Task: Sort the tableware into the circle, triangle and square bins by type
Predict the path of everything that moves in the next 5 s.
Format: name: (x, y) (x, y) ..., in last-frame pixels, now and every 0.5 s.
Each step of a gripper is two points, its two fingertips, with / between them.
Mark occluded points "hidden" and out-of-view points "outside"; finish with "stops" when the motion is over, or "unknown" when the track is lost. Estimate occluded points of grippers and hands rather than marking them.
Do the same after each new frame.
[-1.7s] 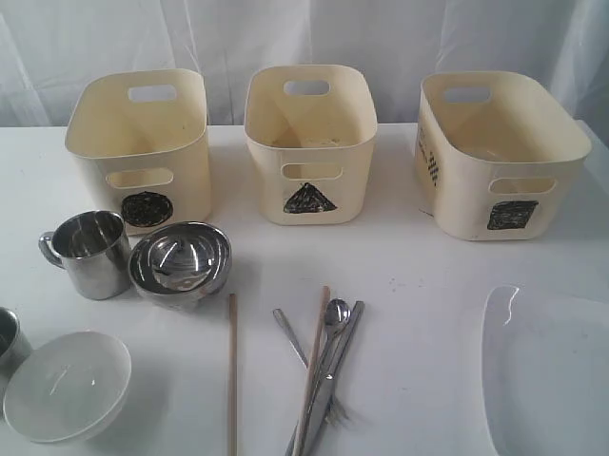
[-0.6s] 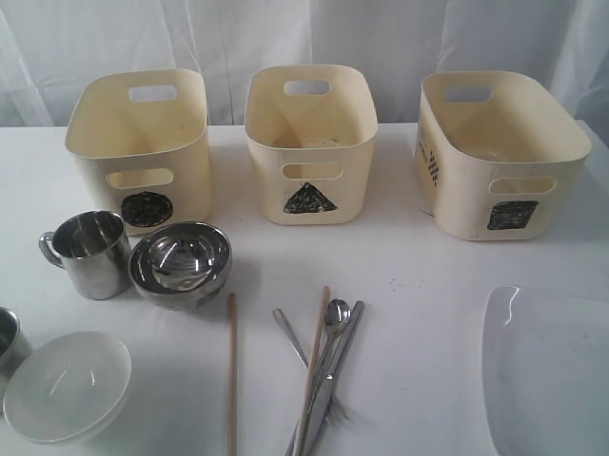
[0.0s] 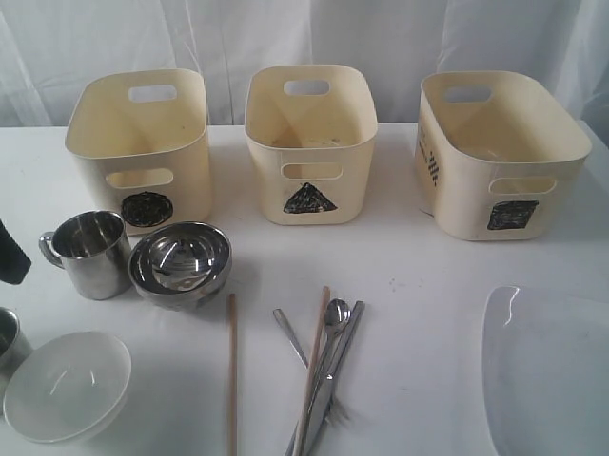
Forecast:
steel mug: (2, 350) (2, 353) (3, 355) (2, 362) (1, 369) (1, 372) (1, 363) (1, 304) (11, 93) (64, 102) (118, 111)
left gripper: (21, 282)/(30, 263) (20, 312)/(28, 284) (19, 343)/(25, 304) (14, 359)/(22, 317) (5, 356)/(21, 319) (4, 355)/(13, 326) (5, 351)/(0, 337) outside outside outside outside

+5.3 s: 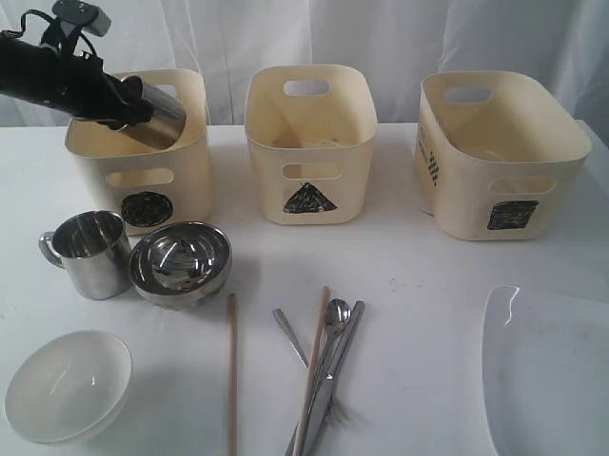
steel mug: (149, 116) (164, 163) (169, 167) stops
left gripper: (150, 116)/(141, 91) (162, 126)/(167, 116) (123, 43)/(128, 28) (108, 180)/(119, 166) (98, 221)/(104, 192) (76, 181)/(78, 128) (68, 188)/(78, 128) (34, 240)/(60, 161) (28, 253)/(60, 178) (51, 227)/(69, 168) (67, 223)/(81, 177)

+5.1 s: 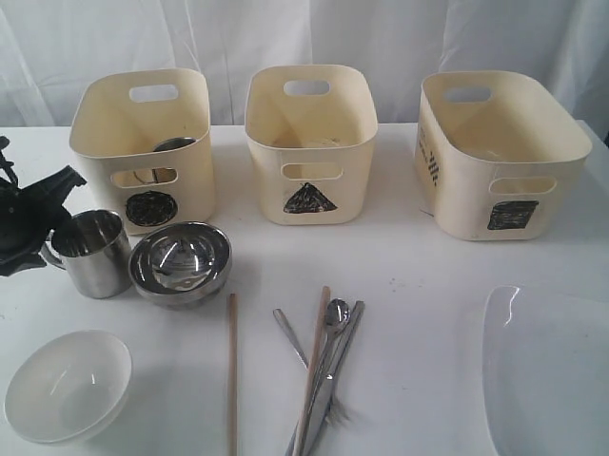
steel mug: (91, 254) (85, 261) (71, 189) (53, 65) (95, 43) (123, 102) (149, 145) stops
steel bowl: (180, 264) (180, 264) (180, 264) (180, 264) (180, 264) (180, 264) (180, 264) (180, 264) (178, 264) (168, 261) (128, 147)
left gripper: (69, 223)/(84, 180) (80, 257)/(92, 221) (73, 197)/(83, 169) (56, 77)/(63, 55) (101, 60)/(106, 40) (110, 94)/(118, 74) (66, 88)/(89, 50) (121, 225)/(131, 170) (112, 248)/(151, 227) (152, 286)/(162, 233) (115, 154)/(122, 120)

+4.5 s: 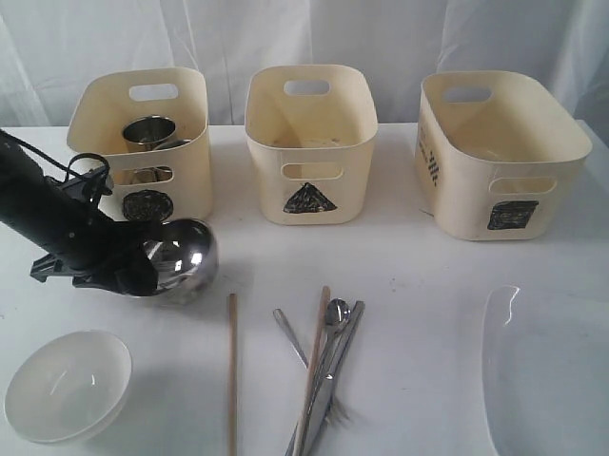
steel bowl: (168, 261) (128, 147) (88, 32) (107, 55) (126, 100) (136, 112) stops
white bowl: (69, 388) (69, 388) (69, 388) (69, 388) (69, 388) (69, 388) (69, 388) (69, 388) (69, 388) (69, 388) (67, 271)
left gripper: (152, 286)/(162, 233) (115, 154)/(122, 120) (78, 23)/(82, 8) (113, 66)/(113, 55) (138, 85)/(135, 71) (107, 36)/(113, 23) (40, 215)/(74, 172) (25, 323)/(54, 284) (57, 333)/(64, 297) (67, 372)/(74, 356) (81, 266)/(89, 254)

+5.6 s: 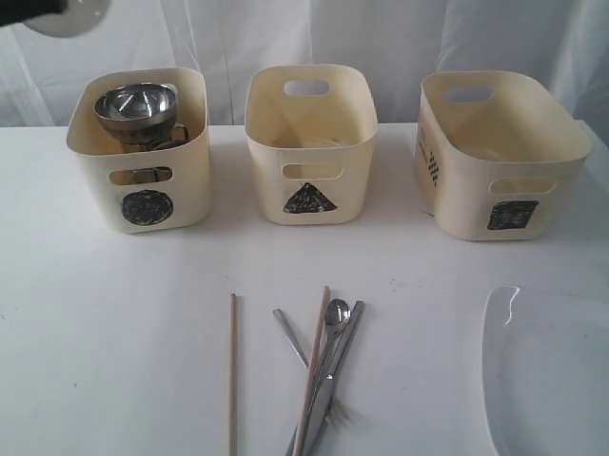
white bowl: (65, 8) (113, 64) (139, 99) stops
left gripper: (63, 11)/(66, 2) (114, 64)/(103, 51) (137, 71)/(119, 54) (127, 34)/(110, 15) outside outside outside outside outside outside outside

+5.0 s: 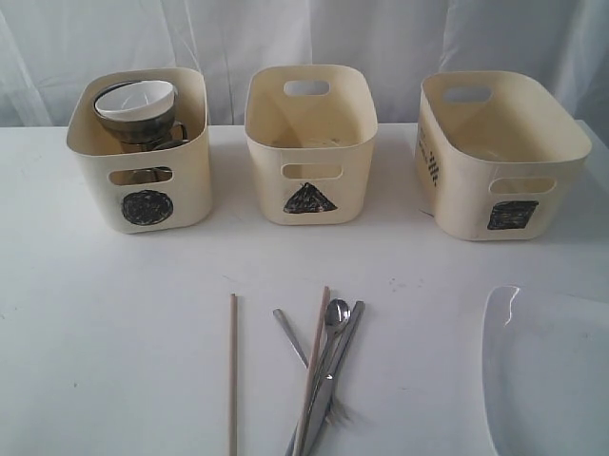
wooden chopstick: (311, 372) (311, 372) (311, 372) (311, 372) (311, 372) (311, 372) (311, 372) (311, 372) (311, 372) (313, 375) (320, 382)
right gripper: outside outside outside outside outside (452, 201)/(432, 154) (416, 228)/(409, 188) (357, 273)/(371, 245) (297, 317)/(333, 302) (295, 370)/(342, 354) (308, 379)/(333, 371)

